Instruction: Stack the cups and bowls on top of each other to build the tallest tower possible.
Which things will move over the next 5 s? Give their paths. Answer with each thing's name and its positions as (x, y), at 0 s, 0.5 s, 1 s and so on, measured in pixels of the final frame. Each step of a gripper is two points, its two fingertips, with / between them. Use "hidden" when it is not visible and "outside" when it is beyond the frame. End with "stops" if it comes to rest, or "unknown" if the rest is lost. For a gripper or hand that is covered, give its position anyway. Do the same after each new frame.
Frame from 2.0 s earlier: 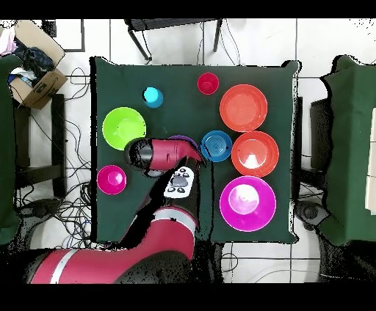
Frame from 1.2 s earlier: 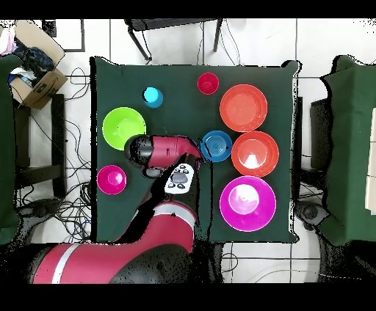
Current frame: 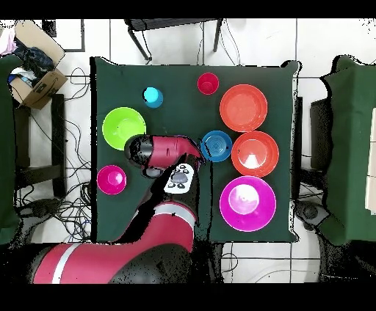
gripper: (168, 167)/(168, 167) (163, 167)/(173, 167) (163, 167)/(173, 166) (161, 165)/(172, 165) (159, 163)/(170, 162) (162, 157)/(173, 158) (174, 146)/(186, 147) (184, 127)/(196, 128) (186, 117)/(198, 114) (184, 121)/(194, 113) (197, 127)/(205, 117)

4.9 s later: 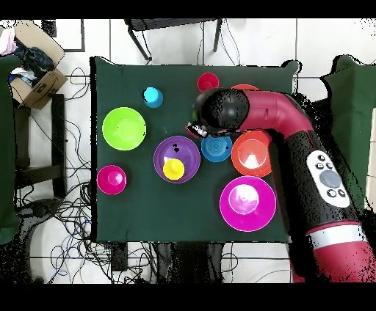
gripper: (197, 127)/(205, 117) (225, 131)/(231, 120) (232, 136)/(238, 125) (218, 139)/(222, 128) (210, 139)/(212, 127) (211, 140)/(212, 128) (211, 141)/(212, 129) (211, 144)/(212, 132) (212, 142)/(213, 130) (212, 134)/(215, 122) (213, 124)/(222, 113)

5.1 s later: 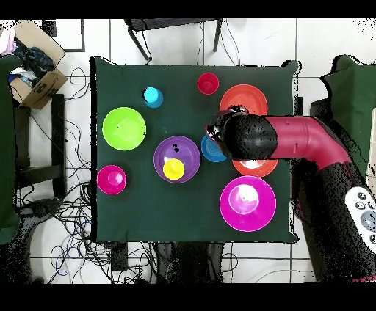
gripper: (225, 122)/(237, 115) (241, 136)/(254, 133) (243, 151)/(257, 150) (233, 162)/(246, 163) (219, 163)/(232, 163) (216, 163)/(228, 163) (214, 166)/(227, 165) (212, 174)/(225, 173) (218, 181)/(230, 180) (222, 182)/(235, 181) (223, 180)/(235, 179)

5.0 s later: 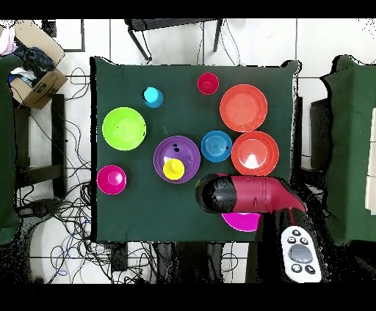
gripper: (224, 182)/(236, 181) (223, 180)/(235, 179) (222, 181)/(234, 180) (223, 181)/(235, 180) (223, 180)/(235, 179) (224, 179)/(236, 178) (221, 177)/(233, 176) (214, 177)/(226, 176) (208, 181)/(219, 180) (209, 189)/(220, 188) (213, 193)/(224, 192)

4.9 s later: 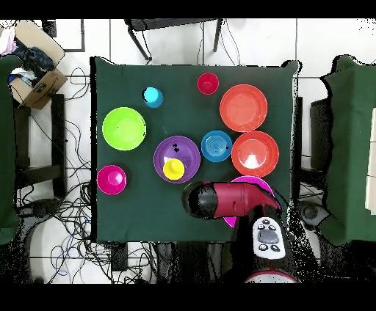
large magenta bowl: (248, 204) (248, 204) (248, 204) (248, 204) (248, 204) (249, 204) (251, 204) (254, 203) (256, 201) (250, 190) (239, 182)
gripper: (212, 193)/(224, 192) (214, 196)/(225, 195) (213, 198)/(224, 197) (213, 197)/(225, 196) (219, 193)/(230, 192) (222, 192)/(232, 192) (223, 193)/(230, 193) (229, 193)/(229, 193) (231, 193)/(231, 193) (222, 192)/(222, 192) (210, 184)/(210, 184)

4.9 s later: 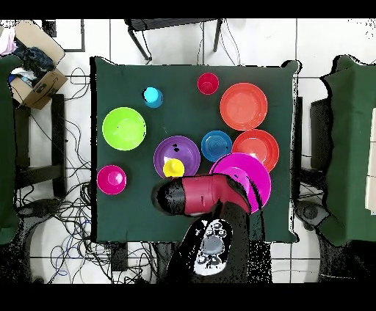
large magenta bowl: (240, 184) (236, 179) (233, 176) (226, 175) (214, 173) (202, 169) (194, 173) (189, 176) (184, 174) (180, 174) (180, 175)
gripper: (216, 189)/(216, 189) (206, 181)/(206, 181) (206, 178)/(206, 178) (202, 173)/(202, 173) (187, 167)/(187, 167) (177, 161)/(177, 161) (169, 162)/(169, 162) (164, 169)/(164, 169) (161, 167)/(161, 167) (156, 165)/(156, 165) (156, 166)/(156, 166)

